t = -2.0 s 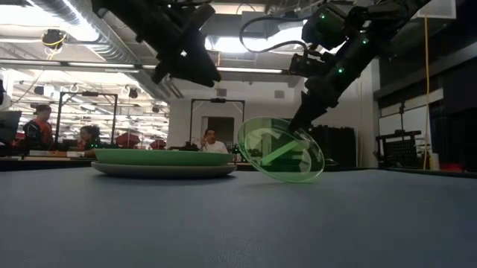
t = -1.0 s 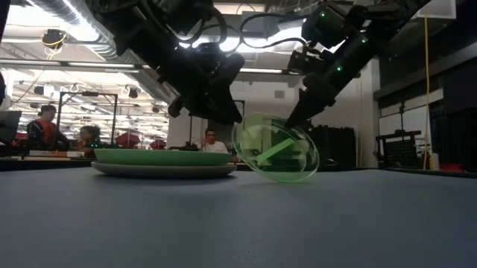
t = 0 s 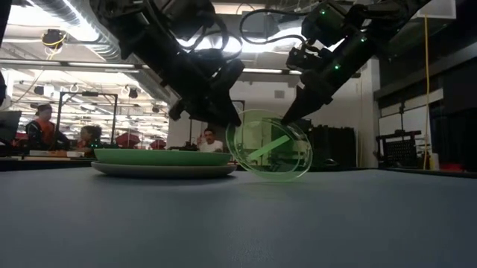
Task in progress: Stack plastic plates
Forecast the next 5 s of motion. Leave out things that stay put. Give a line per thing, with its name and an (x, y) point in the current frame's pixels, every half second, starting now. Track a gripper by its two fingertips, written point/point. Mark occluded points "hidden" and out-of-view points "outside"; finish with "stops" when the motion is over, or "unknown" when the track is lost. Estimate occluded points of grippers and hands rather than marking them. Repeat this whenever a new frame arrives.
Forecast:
translucent green plate: (269, 145) (264, 144) (264, 143) (263, 144) (257, 127) (218, 109) (193, 109) (173, 125) (167, 138) (166, 140) hidden
robot's left gripper: (233, 126)/(239, 123) (233, 134)/(238, 132) (236, 133)/(236, 132) (236, 133)/(236, 133) (235, 113)/(235, 112) (194, 97)/(194, 97) (174, 91)/(175, 91) (156, 112)/(157, 112) (147, 131)/(148, 131) (148, 132)/(148, 131) (149, 132)/(154, 129)
robot's right gripper: (284, 117)/(284, 117) (282, 115)/(282, 115) (282, 115)/(282, 115) (282, 108)/(283, 109) (295, 87)/(296, 89) (304, 89)/(305, 91) stops

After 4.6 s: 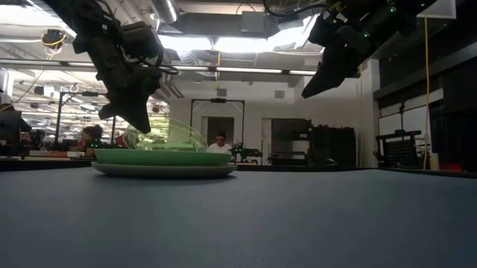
robot's left gripper: (147, 132)/(148, 131) (155, 129)/(159, 126) stops
robot's right gripper: (305, 87)/(305, 90) (305, 87)/(305, 90) (306, 87)/(305, 90) (306, 88)/(306, 91) (306, 88)/(306, 91) (321, 88)/(319, 94) (394, 72)/(383, 82) outside outside outside outside

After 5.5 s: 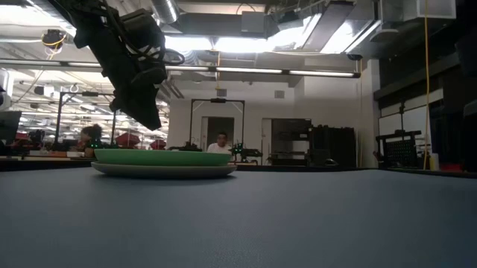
translucent blue plate: hidden hidden hidden hidden hidden hidden (470, 188) (409, 178) (348, 168) (316, 161) (301, 157)
robot's left gripper: (155, 129)/(159, 126) (155, 129)/(159, 126) (155, 129)/(159, 126) (155, 129)/(159, 126) (155, 129)/(159, 126) (155, 129)/(159, 126) (156, 128)/(161, 126) (170, 119)/(174, 115) (176, 111)/(179, 107) (195, 87)/(199, 80) (210, 64)/(215, 56)
robot's right gripper: outside outside outside outside outside outside outside (385, 166)/(385, 166) (332, 158)/(332, 158) (284, 127)/(284, 127) (281, 124)/(281, 124)

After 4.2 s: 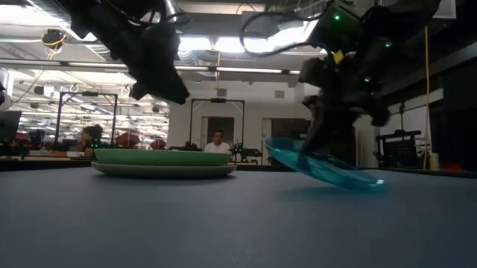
translucent blue plate: (324, 164) (310, 159) (295, 155) (281, 150) (280, 150) (272, 149) (262, 148) (260, 149) (259, 151) (260, 144) (259, 130)
robot's left gripper: (184, 102)/(187, 97) (201, 76)/(205, 68) (220, 72)/(225, 63) (234, 99)/(240, 91) (234, 115)/(240, 108) (233, 116)/(239, 109) (226, 125)/(232, 120) (224, 126)/(230, 122) (226, 125)/(228, 123) stops
robot's right gripper: (307, 145)/(307, 145) (281, 124)/(281, 124) (281, 124)/(281, 124) (281, 124)/(281, 124) (281, 124)/(281, 124) (281, 123)/(281, 123) (276, 118)/(276, 118) (276, 118)/(276, 118) (276, 117)/(276, 118) (276, 116)/(277, 118) (281, 88)/(281, 90)

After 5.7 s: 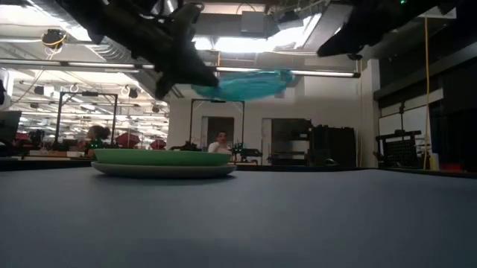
translucent blue plate: (243, 85) (216, 81) (186, 121) (172, 140) (170, 151) (170, 153) hidden hidden hidden hidden hidden
robot's left gripper: (219, 83)/(219, 83) (198, 78)/(198, 78) (163, 115)/(163, 115) (155, 130)/(155, 130) (154, 148)/(155, 147) (152, 149)/(158, 147) (155, 135)/(161, 132) (160, 90)/(163, 84) (140, 35)/(139, 28) (103, 1)/outside (96, 17)/(91, 9)
robot's right gripper: (319, 46)/(318, 49) (355, 26)/(352, 30) (373, 11)/(370, 15) (374, 10)/(371, 15) (374, 10)/(371, 15) (374, 10)/(371, 15) (374, 11)/(371, 16) (375, 13)/(372, 18) (376, 11)/(373, 16) outside outside

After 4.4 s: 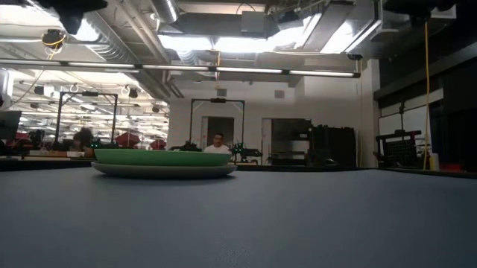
robot's left gripper: (110, 6)/outside (92, 7)/outside (117, 30)/(111, 24) (125, 45)/(120, 39) (123, 43)/(118, 37) (121, 43)/(115, 37) (122, 63)/(117, 58) (123, 69)/(117, 65) (125, 78)/(120, 73) stops
robot's right gripper: outside/(385, 2) outside outside/(400, 2) (378, 29)/(374, 34) (372, 50)/(368, 55) (371, 60)/(367, 64) (370, 66)/(367, 70) (371, 76)/(367, 80) (372, 84)/(369, 87) stops

